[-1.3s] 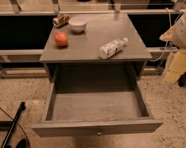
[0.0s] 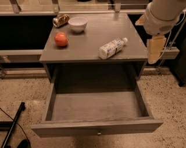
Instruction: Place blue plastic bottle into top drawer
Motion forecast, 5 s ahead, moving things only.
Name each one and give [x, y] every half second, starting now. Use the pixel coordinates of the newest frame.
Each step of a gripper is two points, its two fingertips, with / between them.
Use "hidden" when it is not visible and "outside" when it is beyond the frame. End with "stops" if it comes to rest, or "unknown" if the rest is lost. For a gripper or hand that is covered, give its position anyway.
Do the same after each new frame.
clear plastic bottle with blue and white label: [113, 48] [113, 48] [113, 48] [113, 48] [113, 48] [112, 48] [110, 48] [111, 43] [124, 37] [140, 33] [143, 35]
robot gripper with yellow fingers: [136, 24]/[151, 63] [124, 21]/[144, 54] [118, 21]/[141, 53] [108, 28]/[135, 51] [102, 35]/[130, 50] [103, 40]/[126, 53] [103, 42]/[118, 53] [104, 38]/[113, 50] [117, 33]/[124, 45] [133, 30]/[137, 43] [135, 32]/[139, 46]

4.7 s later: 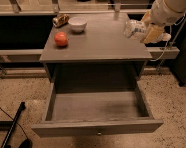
clear plastic bottle with blue and white label: [146, 32] [141, 37] [134, 61] [128, 82] [126, 88] [120, 100] [118, 108] [116, 110] [113, 107] stops
robot gripper with yellow fingers: [138, 29]/[142, 42] [134, 33]/[137, 47] [128, 57]/[130, 70] [122, 78]/[126, 91] [120, 84]/[124, 97] [114, 97]/[118, 109] [113, 104]/[117, 115] [112, 105]/[116, 117] [108, 103]/[112, 116] [106, 96]/[118, 119] [110, 88]/[125, 120]

